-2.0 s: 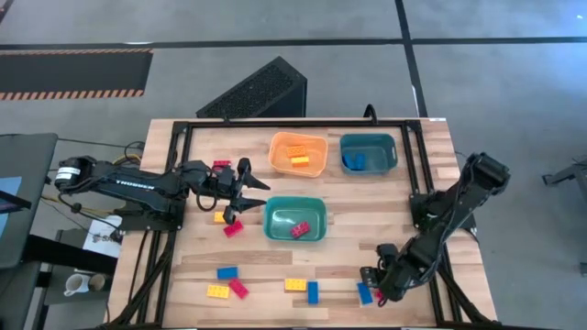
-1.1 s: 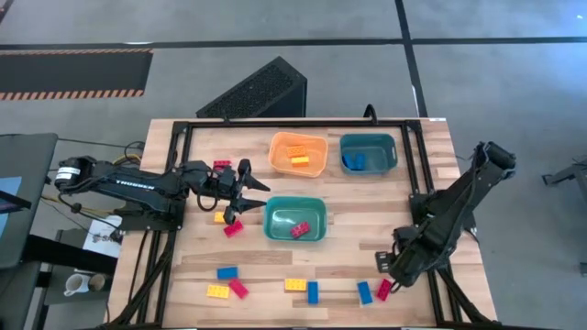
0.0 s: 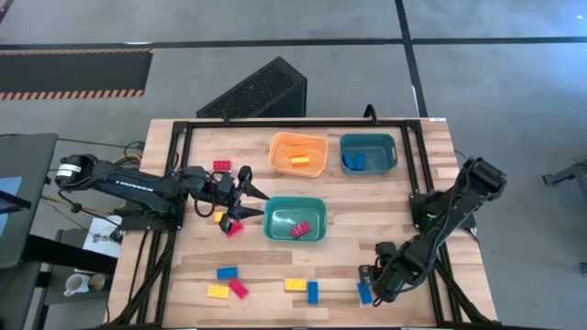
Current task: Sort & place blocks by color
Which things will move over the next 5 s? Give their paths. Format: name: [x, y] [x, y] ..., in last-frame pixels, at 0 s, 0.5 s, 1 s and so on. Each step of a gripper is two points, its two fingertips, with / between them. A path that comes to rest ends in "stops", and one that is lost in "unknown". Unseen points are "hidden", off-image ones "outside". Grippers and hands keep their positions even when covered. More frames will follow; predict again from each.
red block: hidden [384, 290] [384, 290] hidden hidden hidden [342, 222] [335, 219] [327, 215] [320, 212] [308, 225]
robot's right gripper: [373, 280]/[388, 279] [374, 270]/[389, 269] [379, 290]/[391, 290] [382, 284]/[392, 284] [373, 258]/[384, 255] [377, 264]/[385, 262] [346, 232]/[350, 230] [317, 214]/[321, 211] [317, 215]/[321, 212] [316, 216]/[320, 213] [304, 226]/[311, 219]

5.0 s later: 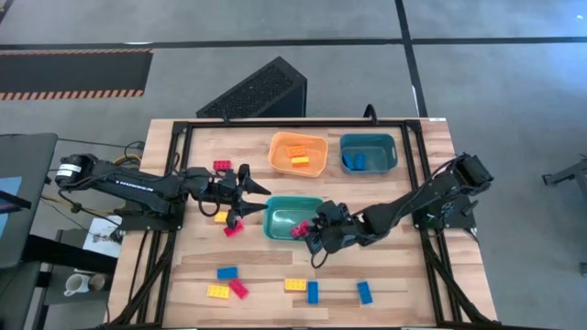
robot's right gripper: [304, 226]/[311, 219] [301, 225]/[313, 214] [301, 224]/[313, 213] [301, 221]/[313, 210] [298, 213]/[311, 202] [298, 216]/[310, 204] [297, 213]/[309, 202] [297, 211]/[309, 200] [294, 212]/[306, 200] [292, 212]/[304, 199] [289, 219]/[300, 204]

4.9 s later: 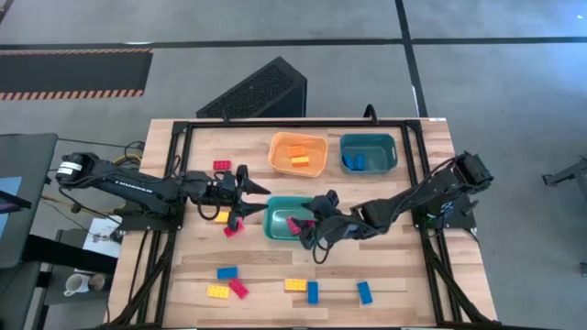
robot's left gripper: [270, 193]/[269, 205] [270, 196]/[268, 208] [270, 189]/[268, 202] [270, 189]/[269, 201] [269, 187]/[269, 199] [245, 163]/[249, 173] [235, 181]/[238, 191] [220, 202]/[222, 214] [216, 202]/[218, 217] [221, 203]/[223, 218] [220, 209]/[221, 224]

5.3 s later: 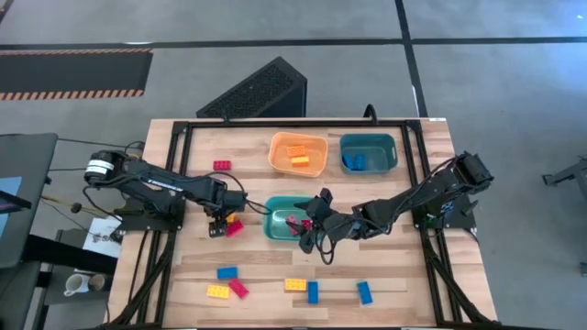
yellow block: [224, 217] [224, 217] [224, 217] [251, 188] [274, 164] [277, 161] [280, 157] stops
robot's left gripper: [220, 211]/[221, 225] [220, 211]/[220, 226] [220, 212]/[220, 223] [234, 190]/[234, 196] [273, 160]/[274, 166] [281, 148]/[282, 158] [271, 139]/[274, 151] [259, 173]/[260, 183] [252, 183]/[252, 193] stops
robot's right gripper: [286, 221]/[294, 204] [286, 221]/[294, 204] [285, 221]/[294, 204] [285, 224]/[294, 206] [291, 230]/[299, 210] [292, 230]/[300, 210] [292, 229]/[300, 209] [293, 220]/[303, 201] [290, 204]/[302, 187] stops

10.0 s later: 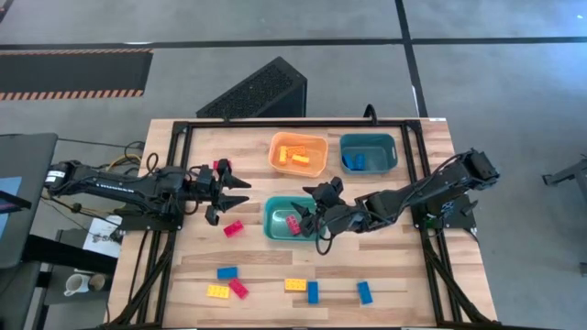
blue block: [364, 292] [364, 292] [364, 292] [364, 292] [364, 292] [364, 292] hidden hidden [348, 262] [342, 257] [336, 249]
robot's right gripper: [291, 202]/[303, 188] [291, 202]/[304, 188] [290, 203]/[303, 189] [302, 224]/[313, 211] [345, 263]/[360, 254] [356, 282]/[372, 276] [355, 297]/[371, 290] [361, 283]/[367, 279] [343, 265]/[349, 261] [338, 262]/[344, 258] [327, 255]/[333, 251]

